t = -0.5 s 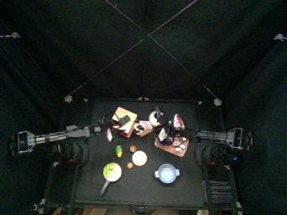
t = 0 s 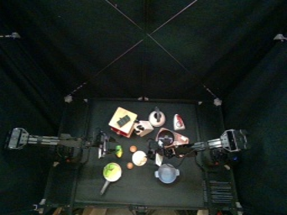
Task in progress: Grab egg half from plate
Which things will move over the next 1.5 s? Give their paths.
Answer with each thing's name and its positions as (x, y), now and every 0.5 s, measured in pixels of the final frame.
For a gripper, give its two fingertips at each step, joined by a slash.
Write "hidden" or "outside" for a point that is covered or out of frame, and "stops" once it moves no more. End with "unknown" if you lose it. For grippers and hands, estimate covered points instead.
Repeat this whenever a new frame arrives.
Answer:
robot's right gripper: (146, 160)/(146, 154) (143, 162)/(145, 152) (141, 165)/(143, 155) (141, 164)/(143, 154)

